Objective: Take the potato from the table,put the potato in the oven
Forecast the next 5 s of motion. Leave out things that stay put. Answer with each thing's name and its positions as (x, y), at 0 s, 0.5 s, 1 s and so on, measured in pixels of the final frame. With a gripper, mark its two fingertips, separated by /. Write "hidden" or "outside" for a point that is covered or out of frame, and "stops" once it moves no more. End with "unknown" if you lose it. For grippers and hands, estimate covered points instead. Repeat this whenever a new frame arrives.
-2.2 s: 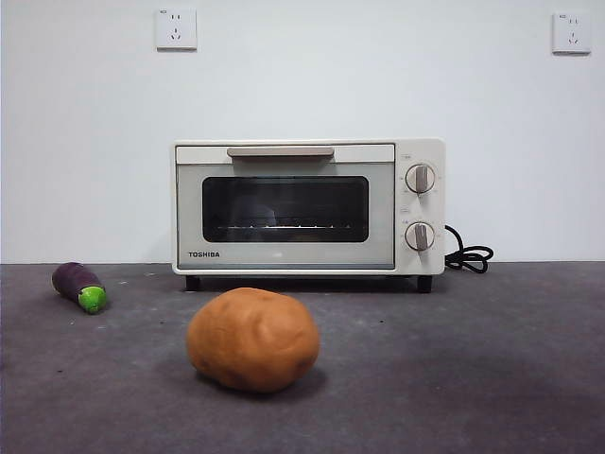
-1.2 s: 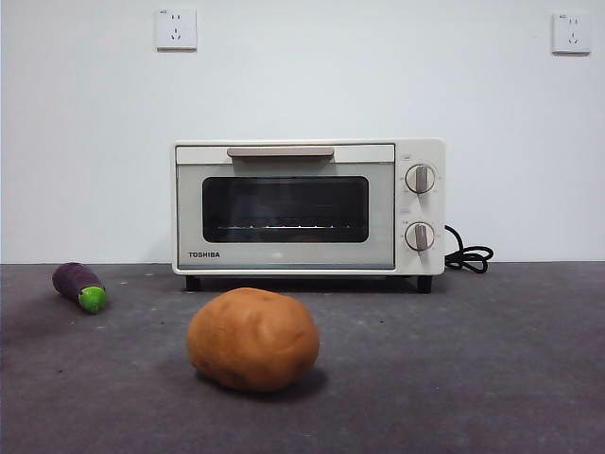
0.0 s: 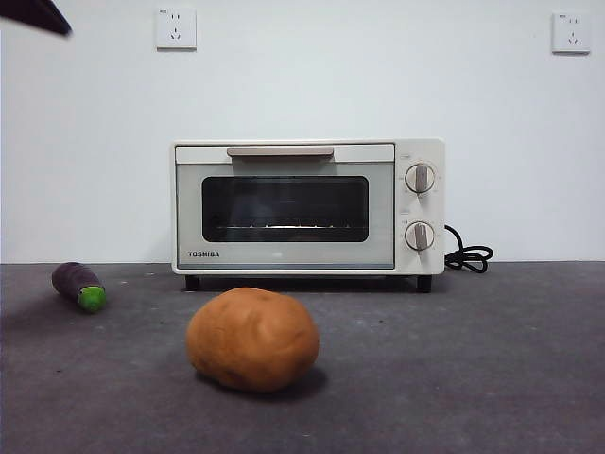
oven door with glass window: (285, 206) (285, 206) (285, 206) (285, 206) (285, 206) (284, 206) (282, 208) (279, 215) (277, 225) (276, 241) (274, 273)
left gripper: (67, 35)/(71, 30) (150, 82)/(153, 78) (209, 79)/(213, 75) (246, 128)/(249, 126) (255, 137)/(259, 135) (250, 147)/(253, 145) (253, 157)/(257, 155) (246, 176)/(250, 174) (232, 200)/(237, 199) (217, 221)/(223, 220) (213, 223)/(218, 222)

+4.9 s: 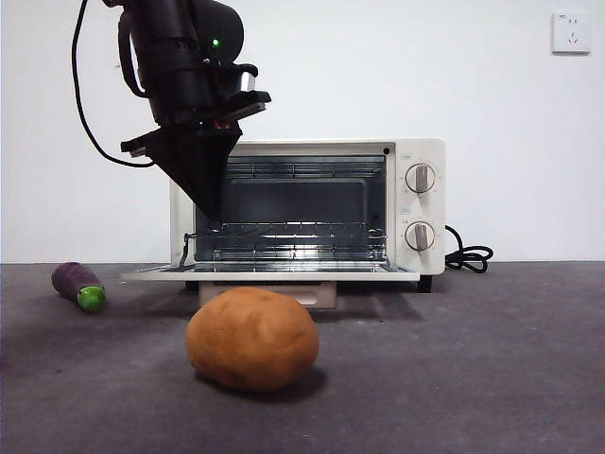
orange-brown potato: (252, 340) (252, 340) (252, 340) (252, 340) (252, 340) (252, 340) (252, 340) (252, 340) (278, 291) (202, 141) (261, 168)
right gripper: outside outside outside (352, 18)/(441, 95) (225, 111)/(342, 186) (200, 234)/(311, 248) (164, 326)/(281, 311) (182, 362)/(295, 330) (241, 313)/(319, 283) (171, 149)/(237, 151) (238, 177)/(290, 175)

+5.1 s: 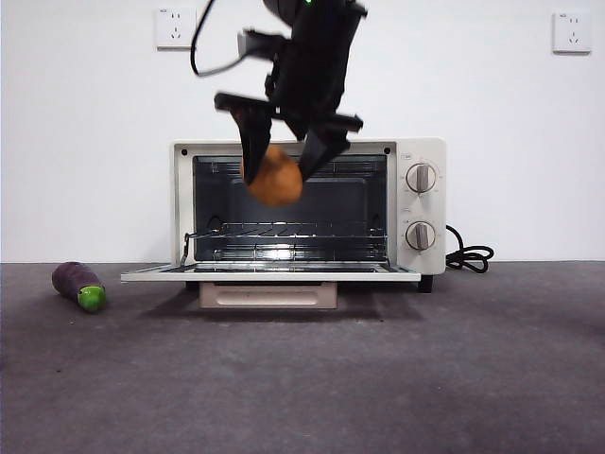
orange-brown potato: (271, 175) (276, 203) (295, 208) stops
left gripper: outside outside outside outside outside outside (129, 89)/(136, 86) (112, 198)/(119, 194) (79, 262)/(86, 257) (89, 296)/(96, 292) (112, 305)/(119, 301)
right gripper: (249, 184)/(300, 182) (254, 212)/(300, 209) (271, 217)/(325, 216) (278, 199)/(347, 200) outside outside outside outside outside outside outside

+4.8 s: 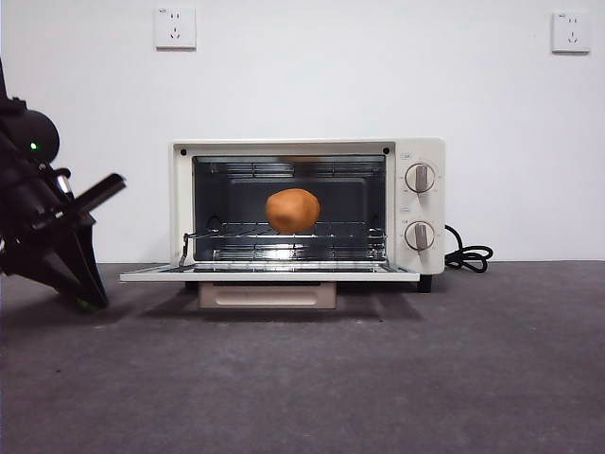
orange-brown potato: (293, 211) (293, 211) (294, 207) (294, 201) (295, 198) (296, 199) (297, 204) stops
oven door with glass window: (274, 273) (274, 273) (276, 261) (277, 240) (280, 218) (282, 208) stops
left gripper: (101, 307)/(108, 304) (126, 301)/(132, 298) (137, 289)/(142, 285) (153, 259)/(157, 255) (178, 207)/(180, 203) (198, 159)/(201, 155) (196, 150)/(199, 147) (183, 107)/(186, 103) (135, 39)/(139, 35) outside outside

